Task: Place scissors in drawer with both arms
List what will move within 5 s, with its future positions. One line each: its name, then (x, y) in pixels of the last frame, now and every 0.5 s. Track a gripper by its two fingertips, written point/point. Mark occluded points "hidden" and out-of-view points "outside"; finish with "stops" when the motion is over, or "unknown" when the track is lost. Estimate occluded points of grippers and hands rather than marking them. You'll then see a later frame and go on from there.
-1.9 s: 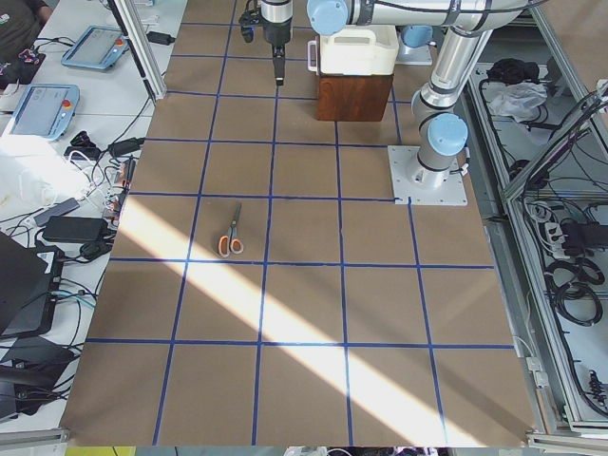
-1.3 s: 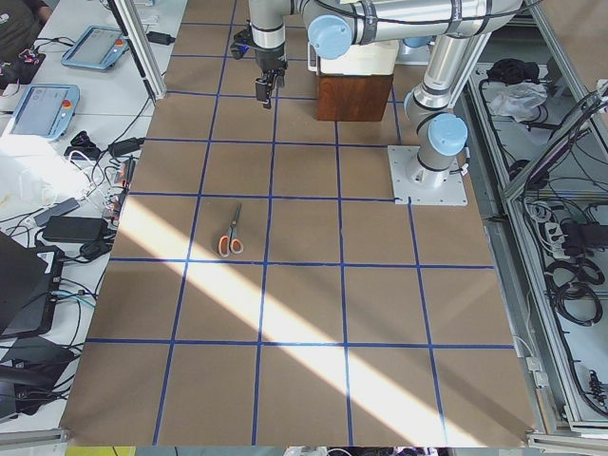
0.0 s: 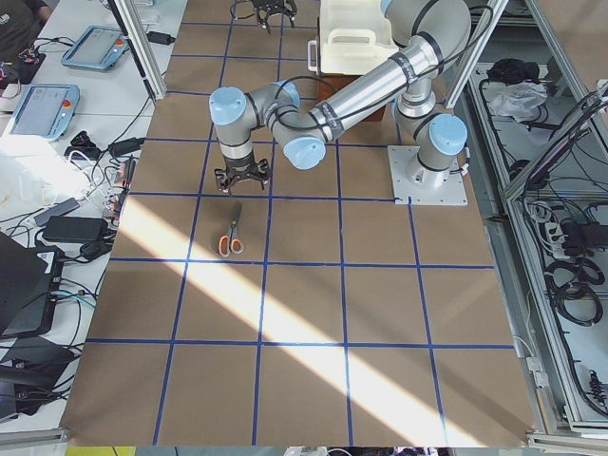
orange-handled scissors: (232, 235) (232, 235) (232, 235) (232, 235) (232, 235) (231, 233) (230, 229) (229, 225) (228, 218) (230, 201) (232, 189)
robot's left gripper: (233, 195)/(262, 188) (217, 213)/(246, 212) (217, 219)/(244, 220) (218, 226)/(245, 227) (221, 229)/(246, 230) (223, 231)/(242, 232) (227, 232)/(237, 233) (226, 229)/(236, 230) (225, 214)/(235, 216) (229, 194)/(239, 196) (232, 183)/(242, 185)
robot's right gripper: (293, 30)/(271, 35) (297, 40)/(278, 47) (304, 47)/(286, 54) (308, 51)/(291, 59) (309, 53)/(291, 62) (307, 50)/(290, 59) (309, 52)/(293, 62) (312, 53)/(296, 63) (313, 57)/(298, 66) (312, 59)/(299, 67) (307, 60)/(299, 64)

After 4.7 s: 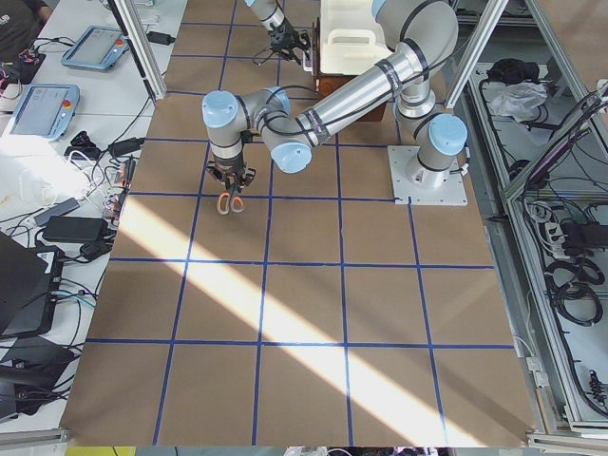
orange-handled scissors: (231, 194) (233, 185) (236, 176) (239, 157) (243, 138) (251, 120) (259, 103) (267, 86) (276, 76) (284, 67) (291, 61)
wooden drawer with white handle: (336, 62) (326, 62) (315, 62) (304, 62) (294, 62) stops
robot's left gripper: (230, 187)/(240, 189) (233, 180)/(243, 182) (235, 172)/(245, 174) (237, 157)/(246, 159) (242, 135)/(251, 138) (249, 119)/(258, 121) (257, 100)/(267, 102) (267, 81)/(276, 82) (281, 64)/(290, 65) (286, 60)/(295, 60) (290, 59)/(298, 60)
robot's right gripper: (309, 60)/(301, 65) (304, 60)/(296, 64) (289, 60)/(281, 64) (275, 63)/(267, 66) (267, 64)/(259, 66) (267, 58)/(254, 62) (268, 28)/(246, 31) outside outside outside outside

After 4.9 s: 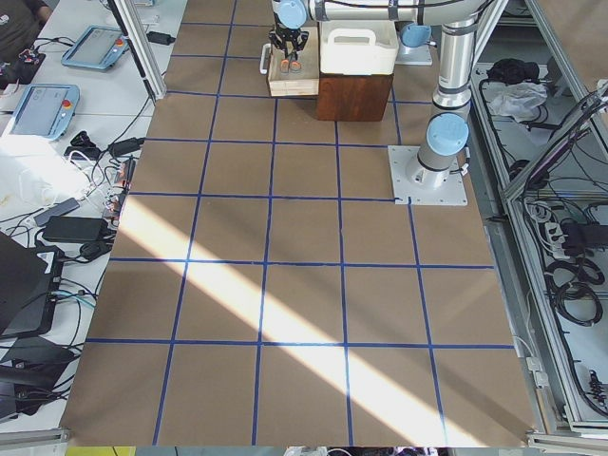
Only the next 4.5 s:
robot's left gripper: (289, 59)/(297, 60) (292, 61)/(300, 61) (294, 65)/(302, 65) (289, 61)/(305, 60) (279, 50)/(301, 47) (273, 43)/(293, 33) (276, 47)/(287, 32) (273, 66)/(275, 47) (274, 74)/(275, 54) (277, 77)/(278, 58)

